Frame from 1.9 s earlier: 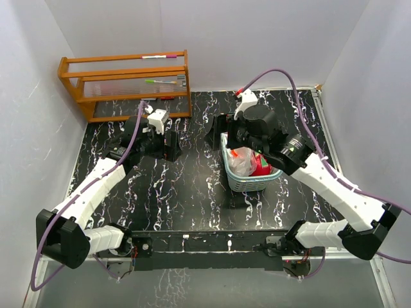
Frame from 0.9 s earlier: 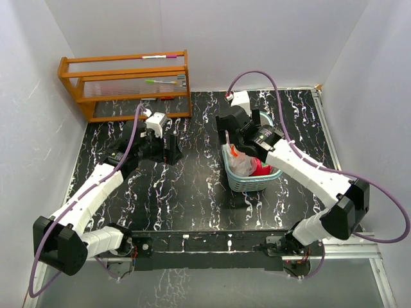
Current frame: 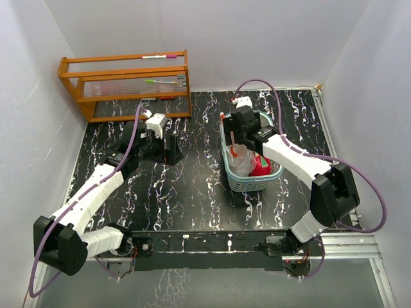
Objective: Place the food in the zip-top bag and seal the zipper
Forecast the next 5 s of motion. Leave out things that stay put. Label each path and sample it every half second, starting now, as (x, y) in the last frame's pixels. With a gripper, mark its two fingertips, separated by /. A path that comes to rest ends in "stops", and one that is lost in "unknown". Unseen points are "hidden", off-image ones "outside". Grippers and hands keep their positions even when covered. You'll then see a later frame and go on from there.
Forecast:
clear zip-top bag with orange zipper: (240, 153) (240, 148) (225, 118) (214, 146) (202, 175) (201, 190) (212, 194) (217, 195) (218, 181) (215, 180) (214, 180)
clear zip-top bag with orange zipper: (241, 156) (241, 152) (222, 121) (208, 146) (193, 171) (186, 183) stops
robot's left gripper: (164, 151)/(183, 156) (164, 152)/(183, 157) (152, 129)/(174, 133) (108, 116)/(137, 116) (134, 142)/(158, 144) (140, 149)/(163, 151) (141, 149)/(163, 151) (141, 149)/(163, 151) (145, 147)/(167, 148) (166, 136)/(182, 133) (184, 151)/(193, 145)
robot's right gripper: (230, 137)/(250, 134) (243, 132)/(245, 132) (237, 99)/(239, 98) (190, 157)/(193, 156) (185, 167)/(205, 162) (183, 167)/(203, 161) (186, 173)/(204, 165) (204, 171)/(205, 170) (203, 163)/(204, 162) (201, 171)/(202, 170) (199, 172)/(200, 170)

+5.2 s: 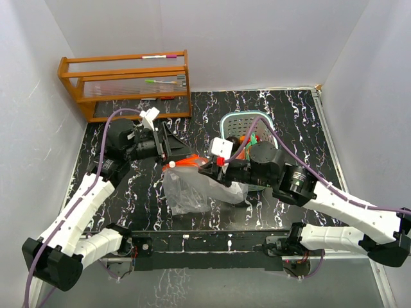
clear zip-top bag with orange zipper: (214, 180) (213, 180) (213, 178) (214, 176) (214, 172) (201, 159) (176, 131) (181, 135) stops
clear zip-top bag with orange zipper: (186, 183) (186, 183) (186, 183) (186, 183) (186, 183) (185, 182) (181, 179) (180, 178) (179, 175) (173, 166) (172, 166)
robot's left gripper: (186, 157)/(194, 150) (191, 159)/(196, 152) (191, 167)/(196, 160) (193, 169)/(196, 164) (195, 167)/(195, 167) (173, 143)/(173, 143) (147, 127)/(147, 127) (161, 127)/(162, 127) (164, 126)/(164, 126) (155, 126)/(156, 127) (157, 131)/(157, 131)
robot's right gripper: (197, 170)/(198, 169) (197, 171)/(197, 169) (197, 167)/(198, 166) (198, 163)/(199, 161) (202, 152)/(203, 150) (217, 150)/(219, 148) (203, 154)/(214, 145) (184, 125)/(202, 120) (190, 136)/(204, 134) (214, 141)/(216, 141) (205, 143)/(223, 137)

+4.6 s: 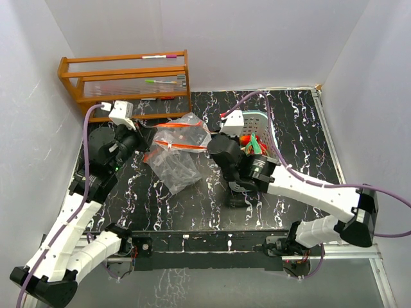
clear zip-top bag with orange zipper: (182, 134) (181, 137) (182, 139) (182, 140) (182, 140) (184, 141) (187, 142) (190, 143) (188, 145) (191, 146) (194, 147)
red and green dragon fruit: (258, 155) hidden hidden (257, 160) (256, 161) (259, 152) (251, 138) (210, 128) (174, 143) (183, 146) (192, 148)
robot's left gripper: (154, 127)/(155, 127) (158, 131)/(159, 131) (160, 130)/(160, 130) (161, 130)/(161, 131) (161, 131)/(161, 131) (161, 131)/(162, 131) (167, 131)/(167, 131) (173, 131)/(174, 131) (178, 132)/(178, 132) stops
robot's right gripper: (214, 138)/(218, 138) (211, 141)/(229, 137) (253, 137)/(270, 139) (250, 140)/(266, 141) (253, 143)/(258, 143) (259, 137)/(262, 137) (245, 112)/(247, 111) (205, 103)/(206, 102) (162, 126)/(164, 124) (186, 124)/(189, 123) (186, 127)/(189, 126)

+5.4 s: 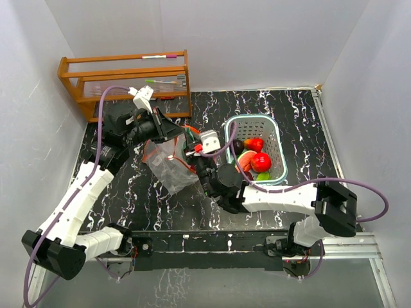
clear zip-top bag with orange zipper: (194, 148) (199, 148) (195, 148) (191, 150) (190, 151) (190, 151) (188, 151) (185, 150) (185, 152) stops
clear zip-top bag with orange zipper: (171, 166) (170, 167) (170, 168) (170, 168) (170, 168) (170, 168) (168, 172) (166, 177) (159, 178) (155, 179) (154, 180)
red and green dragon fruit: (193, 150) (199, 151) (199, 153) (197, 155) (197, 156) (197, 156) (193, 153) (188, 150) (184, 154) (182, 157) (183, 159)
robot's left gripper: (184, 129)/(184, 129) (186, 135)/(186, 135) (188, 125)/(189, 125) (189, 123)/(190, 123) (189, 123)/(190, 123) (189, 123)/(190, 123) (183, 129)/(184, 129) (172, 128)/(173, 128) (177, 147)/(178, 147) (179, 133)/(179, 133) (181, 130)/(182, 130)
robot's right gripper: (187, 131)/(189, 130) (191, 120)/(194, 120) (192, 133)/(198, 132) (186, 132)/(208, 128) (210, 144)/(227, 144) (199, 161)/(212, 160) (203, 156)/(205, 156) (207, 139)/(215, 138) (229, 142)/(250, 143) (243, 154)/(264, 157) (245, 162)/(266, 165)

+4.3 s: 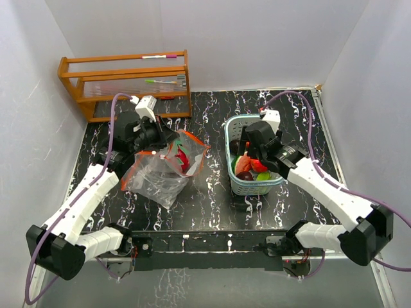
red and green dragon fruit: (182, 157) (183, 159) (184, 161) (185, 163) stops
robot's right gripper: (243, 146)/(263, 149) (244, 161)/(265, 164) (247, 162)/(269, 165) (248, 161)/(268, 164) (240, 160)/(258, 161) (239, 173)/(256, 174) (240, 184)/(256, 185) (241, 182)/(247, 182) (242, 164)/(246, 165) (237, 171)/(256, 173) (236, 170)/(252, 173)

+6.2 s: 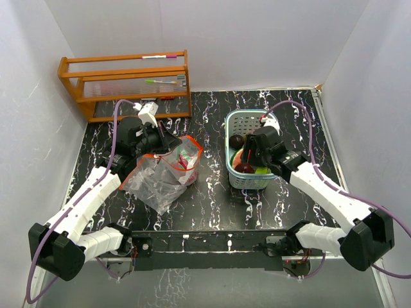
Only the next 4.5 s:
dark red round fruit: (244, 170) (244, 169) (241, 164) (244, 163) (239, 149) (222, 143) (193, 150) (187, 156) (183, 167) (185, 171)
robot's right gripper: (242, 156)/(256, 158) (237, 170)/(256, 172) (233, 169)/(250, 171) (236, 167)/(254, 169) (237, 154)/(255, 156) (218, 140)/(233, 137) (189, 156)/(204, 151) (184, 152)/(199, 148) (172, 170)/(192, 163) (188, 161)/(211, 155)

